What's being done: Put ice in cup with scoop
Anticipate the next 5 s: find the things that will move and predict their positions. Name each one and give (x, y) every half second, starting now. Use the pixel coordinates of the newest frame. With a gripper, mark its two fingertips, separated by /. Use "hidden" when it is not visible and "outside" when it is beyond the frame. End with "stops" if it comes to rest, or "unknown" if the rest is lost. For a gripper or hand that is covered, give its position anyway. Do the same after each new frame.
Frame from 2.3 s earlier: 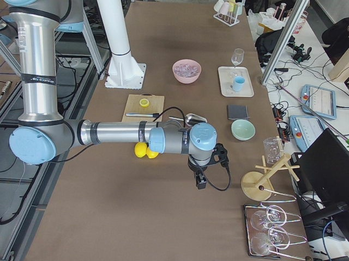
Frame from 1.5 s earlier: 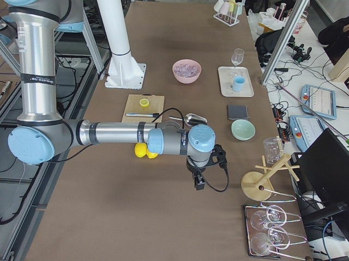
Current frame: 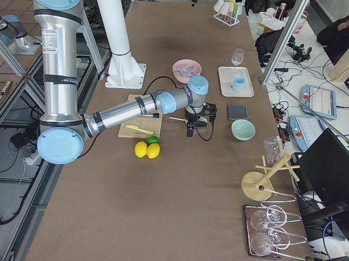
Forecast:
metal scoop: (191, 120) (191, 120) (191, 120) (191, 120) (191, 120) (192, 117) (193, 113) (194, 108) (194, 92) (195, 84) (196, 82)
right gripper: (189, 136)/(190, 128) (184, 131)/(185, 124) (178, 126)/(180, 119) (173, 122)/(175, 115) (174, 122)/(175, 116) (175, 119)/(177, 113) (177, 115)/(178, 110) (179, 110)/(179, 106) (180, 97)/(180, 94) (183, 90)/(182, 88) (186, 89)/(184, 87)
left gripper: (182, 3)/(193, 7) (180, 16)/(192, 19) (179, 30)/(191, 31) (178, 43)/(190, 44) (176, 50)/(188, 51) (177, 56)/(189, 56) (179, 61)/(190, 61) (181, 65)/(192, 65) stops

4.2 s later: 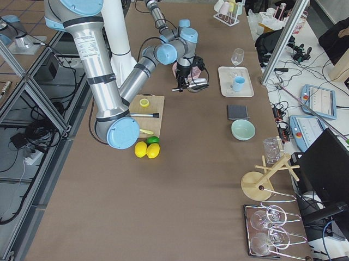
metal scoop: (195, 85) (195, 83) (196, 81) (196, 79) (192, 73) (189, 67) (188, 68) (188, 69) stops
right gripper: (181, 91)/(181, 88) (185, 90)/(183, 87) (188, 88)/(186, 86) (191, 86)/(188, 85) (191, 76)/(188, 75) (191, 66)/(188, 65) (191, 66)/(188, 65) (191, 66)/(187, 66) (191, 68)/(187, 67) (191, 70)/(188, 69) (192, 72)/(189, 71)

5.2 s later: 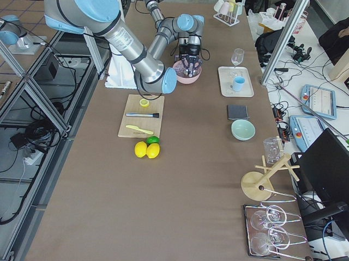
metal scoop: (190, 70) (191, 71) (191, 71) (191, 71) (190, 72) (189, 72) (189, 73) (189, 74) (193, 73) (199, 72) (205, 70)
right gripper: (193, 72)/(189, 72) (193, 74)/(190, 74) (193, 76)/(190, 76) (191, 78)/(188, 78) (190, 79)/(187, 79) (189, 80)/(186, 79) (188, 81)/(185, 80) (187, 83)/(185, 82) (190, 82)/(187, 81) (195, 80)/(193, 79) (200, 78)/(198, 77)

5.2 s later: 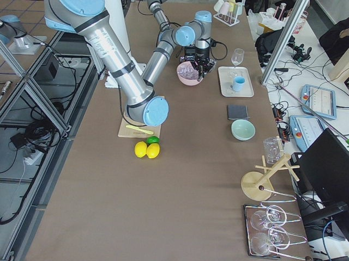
metal scoop: (207, 69) (218, 70) (229, 71) (231, 72) (231, 74) (230, 76) (227, 76) (225, 76) stops
right gripper: (202, 77)/(200, 76) (211, 80)/(208, 78) (219, 82)/(216, 81) (220, 80)/(218, 78) (220, 77)/(219, 74) (220, 77)/(219, 74) (218, 76)/(217, 73) stops
left gripper: (186, 67)/(194, 67) (187, 60)/(197, 61) (189, 54)/(200, 55) (193, 43)/(205, 43) (198, 30)/(209, 31) (202, 15)/(213, 16) outside outside outside outside outside

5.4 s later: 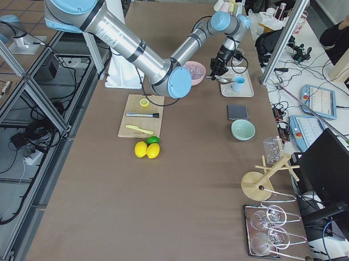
metal scoop: (222, 80) (215, 92) (207, 104) (199, 114) (191, 119) (191, 122) (192, 125) (193, 127) hidden hidden hidden
right gripper: (213, 79)/(212, 76) (202, 91)/(202, 88) (192, 103)/(192, 99) (182, 113)/(184, 109) (176, 119)/(177, 115) (176, 122)/(177, 118) (176, 126)/(178, 121) (181, 135)/(182, 129) (192, 153)/(192, 146) (202, 171)/(202, 163) (205, 186)/(204, 178)

